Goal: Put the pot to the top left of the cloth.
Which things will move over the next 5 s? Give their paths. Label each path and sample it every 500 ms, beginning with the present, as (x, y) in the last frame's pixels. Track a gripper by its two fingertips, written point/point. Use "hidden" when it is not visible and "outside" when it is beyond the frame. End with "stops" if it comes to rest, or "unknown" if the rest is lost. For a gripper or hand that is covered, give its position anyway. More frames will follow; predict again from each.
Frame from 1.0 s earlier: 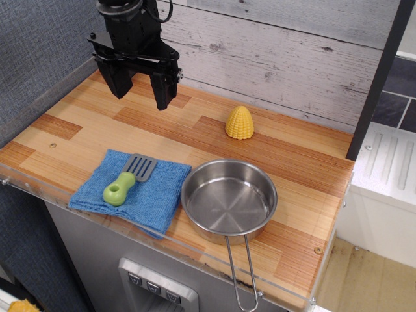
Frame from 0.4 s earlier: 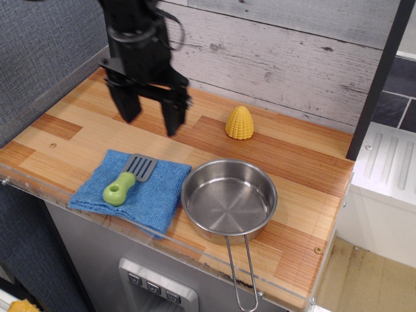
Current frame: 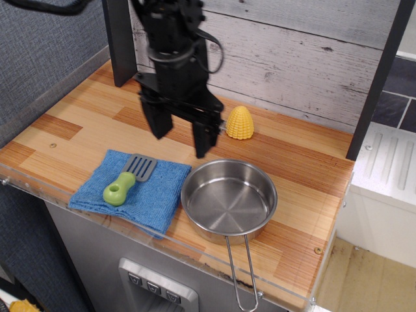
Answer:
silver metal pot: (229, 205) (229, 205) (229, 205) (239, 211) (242, 214) (248, 207) (238, 177) (166, 74) (129, 65) (111, 87) (98, 109)
black robot gripper: (159, 138)/(200, 157) (176, 159)/(214, 180) (188, 174)/(217, 195) (197, 183)/(207, 190) (198, 186)/(205, 190) (203, 183)/(210, 187) (197, 158)/(203, 161) (118, 51)/(125, 53) (84, 47)/(91, 49) (67, 72)/(74, 75) (55, 99)/(62, 102)

